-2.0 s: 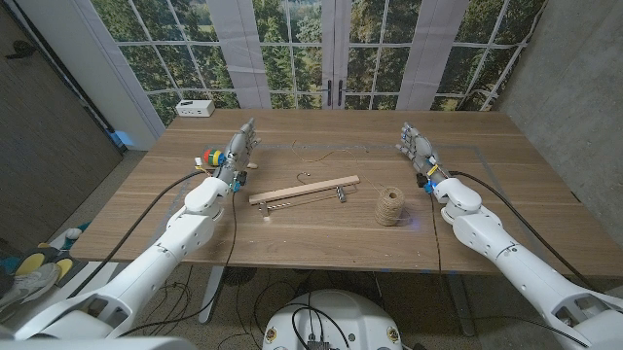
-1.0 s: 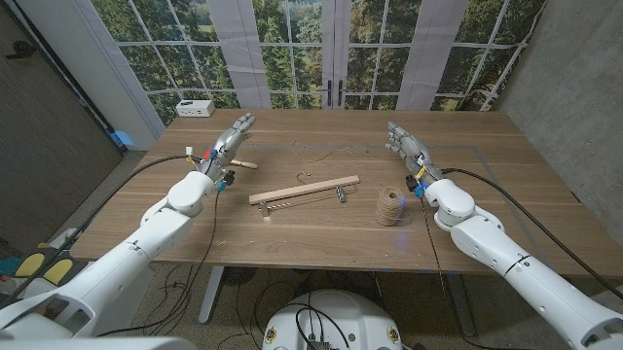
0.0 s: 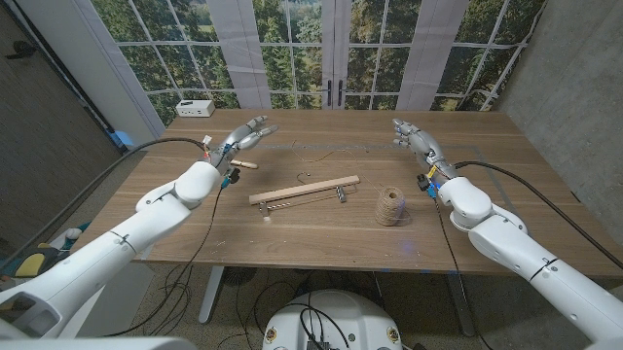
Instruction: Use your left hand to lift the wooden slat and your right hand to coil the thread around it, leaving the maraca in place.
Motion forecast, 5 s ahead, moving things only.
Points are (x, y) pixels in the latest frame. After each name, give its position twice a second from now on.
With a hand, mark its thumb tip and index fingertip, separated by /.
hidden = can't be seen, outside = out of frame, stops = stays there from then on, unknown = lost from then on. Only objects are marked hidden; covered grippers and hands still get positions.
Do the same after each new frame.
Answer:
left robot hand: (277, 127)/(266, 118) (285, 137)/(274, 120) (288, 148)/(278, 125) (287, 156)/(280, 131) (286, 165)/(281, 138) (286, 171)/(280, 145) (286, 178)/(280, 152) (287, 185)/(280, 160) (285, 190)/(279, 168) (285, 193)/(279, 173) (287, 196)/(281, 177)
right robot hand: (394, 141)/(394, 121) (396, 142)/(394, 122) (397, 142)/(393, 124) (398, 142)/(392, 126) (398, 142)/(392, 128) (398, 143)/(393, 129) (398, 144)/(393, 130) (398, 145)/(394, 131) (399, 147)/(396, 133) stops

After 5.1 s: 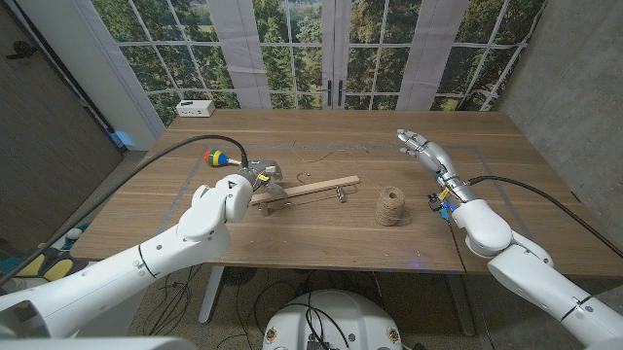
wooden clip hanger: (305, 192) (305, 192) (305, 192) (305, 192) (301, 188) (298, 184) (300, 170) (301, 157) (302, 146) (304, 138) (308, 132)
left robot hand: (287, 196)/(281, 178) (286, 198)/(281, 182) (287, 198)/(281, 185) (287, 199)/(282, 186) (284, 197)/(280, 183) (280, 194)/(278, 181) (277, 181)/(277, 167) (274, 168)/(276, 153) (273, 156)/(275, 141) (274, 147)/(277, 133) (277, 141)/(280, 127)
right robot hand: (400, 150)/(398, 135) (401, 151)/(398, 136) (401, 152)/(400, 136) (402, 153)/(401, 137) (403, 154)/(403, 138) (405, 155)/(404, 138) (408, 157)/(408, 140) (411, 161)/(411, 144) (412, 168)/(410, 151) (408, 173)/(408, 160) (403, 173)/(412, 170)

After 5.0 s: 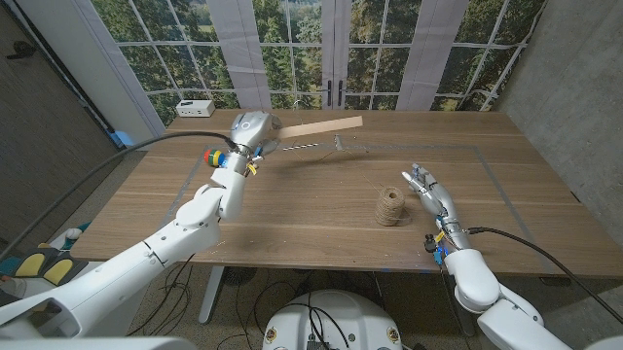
spool of brown twine: (389, 206) (389, 206) (389, 206) (389, 206) (389, 206) (391, 202) (392, 197) (394, 192) (400, 172) (403, 148) (399, 127)
right robot hand: (403, 173)/(412, 170) (398, 181)/(412, 176) (391, 188)/(408, 180) (383, 195)/(405, 182) (375, 203)/(403, 184) (374, 198)/(403, 182) (376, 191)/(405, 180) (377, 184)/(407, 178) (383, 163)/(413, 158) (387, 139)/(417, 135) (384, 116)/(413, 114)

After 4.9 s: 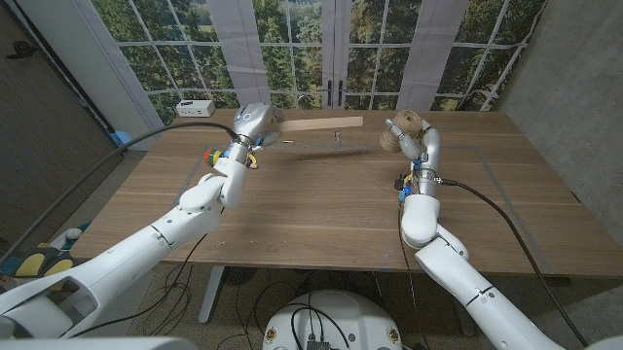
wooden clip hanger: (308, 127) (309, 125) (311, 122) (311, 120) (313, 120) (315, 120) (317, 121) (319, 122) (319, 122) (320, 117) (320, 109)
spool of brown twine: (401, 131) (391, 111) (386, 94) (380, 81) (373, 69) (360, 55) (347, 42) (335, 30) (330, 22) (343, 32) (357, 51)
left robot hand: (279, 133)/(283, 120) (280, 131)/(282, 116) (280, 127)/(282, 113) (280, 125)/(282, 111) (282, 124)/(284, 110) (285, 125)/(286, 110) (287, 126)/(288, 111) (290, 127)/(291, 112) (290, 126)/(291, 111) (291, 121)/(292, 105) (292, 113)/(293, 98)
right robot hand: (386, 121)/(415, 119) (377, 101)/(406, 99) (370, 86)/(399, 82) (363, 72)/(392, 67) (355, 61)/(385, 55) (341, 50)/(370, 40) (326, 38)/(355, 24) (313, 33)/(343, 7) (306, 37)/(334, 2) (319, 46)/(344, 8) (335, 65)/(358, 26)

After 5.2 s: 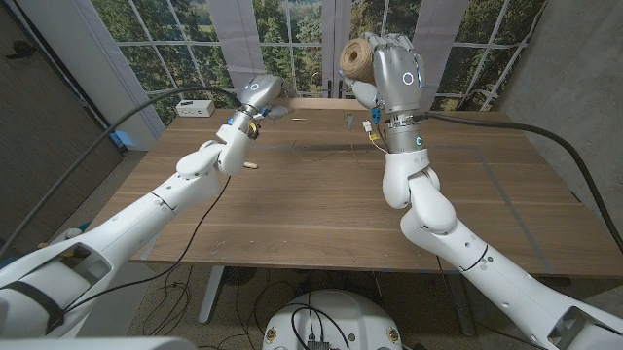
wooden clip hanger: (320, 106) (324, 93) (329, 80) (335, 66) (338, 52) (342, 43) (348, 41) (350, 44) (349, 49) (346, 55) (352, 55)
spool of brown twine: (364, 61) (370, 85) (369, 101) (369, 117) (365, 129) (363, 140) (367, 151) (372, 156) (378, 147) (388, 132) (388, 120)
left robot hand: (293, 110)/(294, 94) (295, 98)/(297, 83) (297, 85)/(300, 68) (298, 73)/(304, 54) (299, 63)/(304, 44) (303, 55)/(305, 36) (311, 53)/(309, 32) (312, 55)/(311, 34) (310, 58)/(309, 37) (308, 61)/(307, 39) (309, 64)/(309, 42)
right robot hand: (342, 75)/(365, 36) (348, 98)/(371, 62) (348, 113)/(371, 80) (349, 127)/(371, 98) (345, 139)/(365, 110) (344, 149)/(365, 123) (350, 155)/(373, 134) (357, 153)/(382, 141) (368, 140)/(391, 136) (383, 121)/(402, 124) (384, 106)/(403, 111)

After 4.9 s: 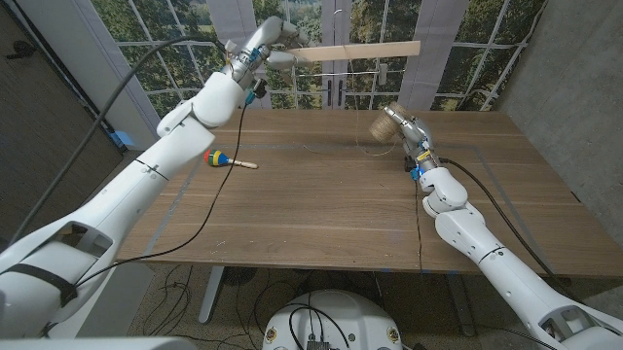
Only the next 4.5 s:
wooden clip hanger: (350, 56) (352, 56) (348, 64) (343, 78) (338, 91) (332, 105) (328, 111) (328, 110) (328, 104) (331, 91)
spool of brown twine: (388, 122) (389, 111) (390, 99) (391, 85) (391, 72) (388, 63) (380, 51) (367, 40) (358, 33) (353, 36)
left robot hand: (308, 63)/(308, 41) (310, 68)/(311, 47) (309, 76)/(311, 57) (305, 85)/(310, 67) (302, 94)/(308, 77) (297, 104)/(304, 88) (294, 106)/(302, 92) (295, 106)/(302, 91) (297, 103)/(303, 88) (299, 93)/(304, 78)
right robot hand: (386, 109)/(403, 114) (384, 98)/(403, 102) (385, 86)/(404, 90) (385, 73)/(405, 76) (383, 60)/(404, 62) (376, 48)/(400, 49) (368, 38)/(394, 38) (354, 28)/(382, 22) (342, 24)/(372, 12) (335, 30)/(365, 11)

